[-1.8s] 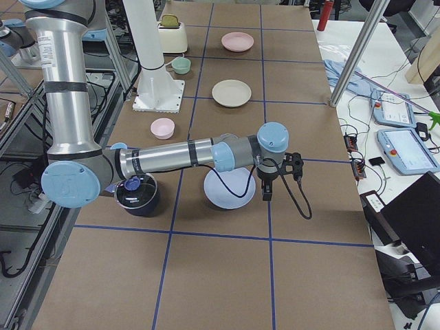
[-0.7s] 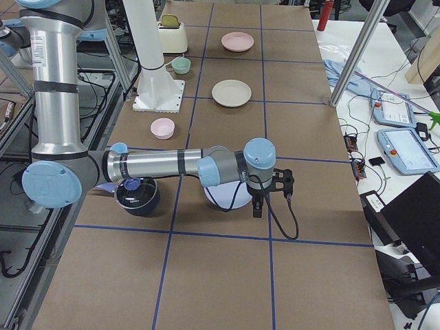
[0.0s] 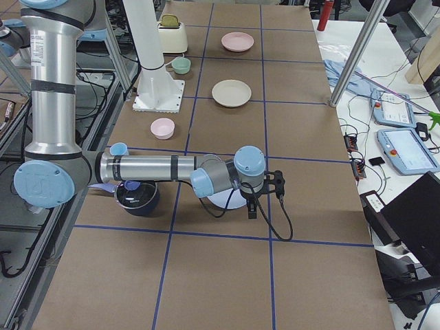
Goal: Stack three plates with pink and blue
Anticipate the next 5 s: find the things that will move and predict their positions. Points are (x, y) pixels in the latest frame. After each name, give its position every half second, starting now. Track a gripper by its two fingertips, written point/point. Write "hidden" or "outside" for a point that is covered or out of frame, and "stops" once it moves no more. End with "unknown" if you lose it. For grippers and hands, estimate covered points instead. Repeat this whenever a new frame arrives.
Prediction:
pink plate: (237, 42) (237, 42) (237, 42) (237, 42) (237, 42) (237, 42) (237, 42) (237, 42) (238, 42) (243, 45) (241, 56)
robot's left gripper: outside outside outside outside (253, 5)/(251, 10) (247, 21)/(244, 26) (245, 30)/(242, 34) (243, 34)/(241, 37) (242, 36)/(242, 36) (248, 35)/(248, 36) (241, 49)/(241, 49)
robot's right gripper: (251, 191)/(252, 213) (247, 187)/(249, 208) (241, 186)/(243, 207) (237, 189)/(239, 209) (239, 188)/(241, 208) (240, 187)/(242, 206) (241, 185)/(243, 205) (241, 185)/(243, 204) (241, 184)/(243, 203) (244, 179)/(246, 198) (243, 179)/(245, 198)

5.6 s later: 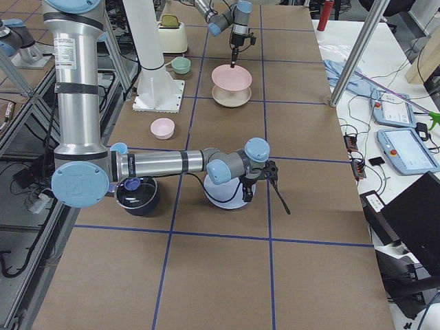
pink plate: (232, 78) (232, 83) (232, 88) (232, 91) stops
light blue plate: (230, 188) (230, 188) (230, 188) (230, 187) (229, 185) (235, 171) (247, 148) (243, 124) (237, 101) (232, 87) (232, 89)
robot's left gripper: (233, 68)/(233, 68) (236, 72)/(236, 72) (236, 75)/(235, 76) (236, 70)/(235, 72) (238, 67)/(237, 69) (241, 62)/(241, 63) (247, 48)/(245, 50) (248, 38)/(246, 40) stops
robot's right gripper: (243, 179)/(245, 198) (242, 180)/(244, 199) (242, 180)/(244, 199) (240, 188)/(242, 208) (237, 195)/(238, 210) (234, 202)/(234, 204) (244, 170)/(244, 171) (245, 120)/(244, 121) (229, 100)/(228, 101) (226, 98)/(226, 99) (226, 97)/(226, 98)

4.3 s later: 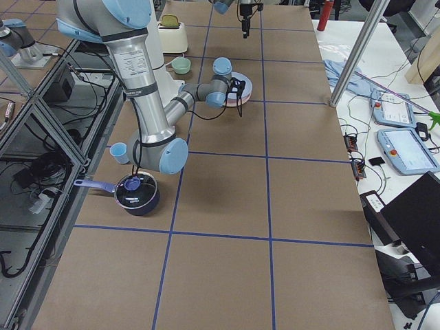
robot's left gripper: (248, 37)/(246, 39) (248, 38)/(246, 40) (248, 38)/(246, 40) (249, 34)/(246, 37) (252, 19)/(247, 23) (254, 3)/(248, 9) outside/(249, 0) outside outside/(248, 0) outside outside
robot's right gripper: (226, 99)/(226, 100) (225, 97)/(225, 98) (229, 95)/(227, 101) (243, 108)/(238, 122) (249, 153)/(247, 171) (248, 190)/(249, 211) (245, 197)/(245, 220) (245, 197)/(245, 220) (245, 197)/(245, 220) (247, 197)/(247, 220) (249, 198)/(249, 221)

